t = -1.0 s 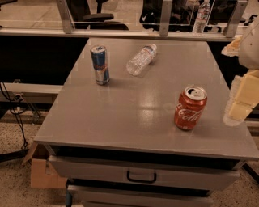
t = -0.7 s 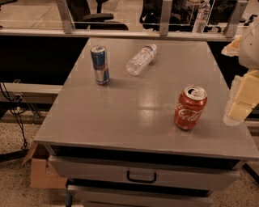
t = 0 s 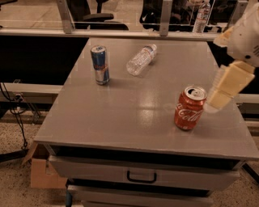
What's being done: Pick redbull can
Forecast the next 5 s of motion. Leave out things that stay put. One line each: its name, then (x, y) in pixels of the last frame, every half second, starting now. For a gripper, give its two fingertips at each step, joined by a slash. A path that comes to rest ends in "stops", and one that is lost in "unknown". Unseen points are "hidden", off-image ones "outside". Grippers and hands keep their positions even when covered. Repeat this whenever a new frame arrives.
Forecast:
blue and silver Red Bull can: (100, 65) (100, 65) (100, 65) (100, 65) (100, 65) (100, 65) (100, 65) (100, 65) (100, 65) (103, 58) (108, 41)
robot gripper: (210, 109)/(215, 42) (172, 85)/(192, 30) (140, 70)/(169, 25) (134, 69)/(163, 27) (121, 72)/(149, 34) (111, 73)/(138, 38) (104, 71)/(128, 41) (97, 68)/(117, 44) (90, 65)/(106, 47) (93, 56)/(105, 44) (98, 39)/(110, 28)

